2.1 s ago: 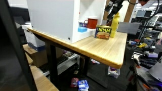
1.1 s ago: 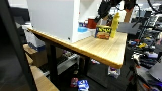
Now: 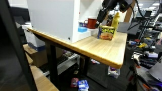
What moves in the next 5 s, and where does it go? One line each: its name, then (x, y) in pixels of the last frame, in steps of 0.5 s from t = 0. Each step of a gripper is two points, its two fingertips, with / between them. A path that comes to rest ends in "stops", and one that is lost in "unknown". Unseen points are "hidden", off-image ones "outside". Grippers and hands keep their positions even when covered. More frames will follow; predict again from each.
SPAM can: (106, 33) (111, 34) (112, 34) (114, 34) (115, 35) (115, 35) (115, 35) (115, 35) (115, 35) (112, 34) (111, 34)
gripper: (96, 28)/(96, 28) (101, 30)/(101, 30) (104, 31)/(103, 31) (107, 32)/(107, 32) (112, 33)/(112, 33) (120, 32)/(120, 32) (124, 30)/(124, 30) (125, 28)/(125, 28) (122, 28)/(122, 28) (116, 27)/(116, 27) (113, 27)/(113, 27)

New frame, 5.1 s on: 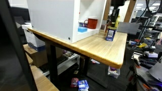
gripper: (113, 27)/(113, 27) (113, 26)/(113, 26) (113, 26)/(113, 26) (112, 23)/(112, 24) (111, 15)/(109, 18) (106, 12)/(105, 14) (100, 17)/(101, 17) (94, 21)/(95, 22) (92, 24)/(91, 25) (90, 25)/(87, 25) (88, 26)/(83, 25)

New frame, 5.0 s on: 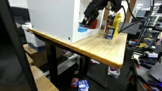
light blue box: (78, 29) (78, 29) (78, 29) (78, 29) (78, 29) (78, 29) (79, 29) (79, 29) (85, 27) (92, 26) (97, 28)
gripper: (88, 26)/(83, 25) (87, 28)/(81, 27) (88, 26)/(81, 26) (88, 25)/(82, 24) (88, 27)/(81, 27) (87, 29)/(81, 30) (85, 30)/(80, 31) (85, 30)/(80, 31) (92, 29)/(87, 30) (100, 27)/(95, 27) (106, 28)/(101, 28)

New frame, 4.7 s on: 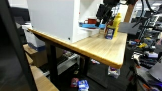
light blue box: (94, 26) (99, 28) (104, 31) (108, 34) (111, 40) (108, 39) (103, 38) (100, 38) (106, 38) (102, 39) (99, 40)
gripper: (102, 27)/(97, 27) (109, 30)/(104, 29) (115, 32)/(111, 33) (117, 33)/(116, 35) (117, 37)/(122, 41) (110, 38)/(119, 42) (102, 36)/(114, 40) (98, 34)/(110, 36) (102, 36)/(115, 37) (100, 37)/(112, 38) (99, 38)/(110, 39)

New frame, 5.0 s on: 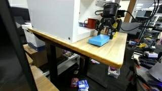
gripper: (99, 38)/(110, 39) (99, 38)/(109, 40) (98, 35)/(110, 38) (101, 19)/(116, 21) (107, 21)/(116, 21) (110, 29)/(112, 29) (107, 38)/(105, 38) (104, 39)/(102, 39) (107, 36)/(107, 36) (108, 36)/(108, 36) (107, 31)/(107, 31)

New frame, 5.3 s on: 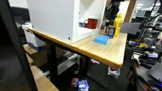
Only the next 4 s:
gripper: (107, 26)/(107, 26) (111, 18)/(110, 18) (111, 10)/(111, 10) (111, 3)/outside (113, 0)/outside (116, 1)/outside (119, 1)/outside (120, 1)/outside (120, 1)/outside

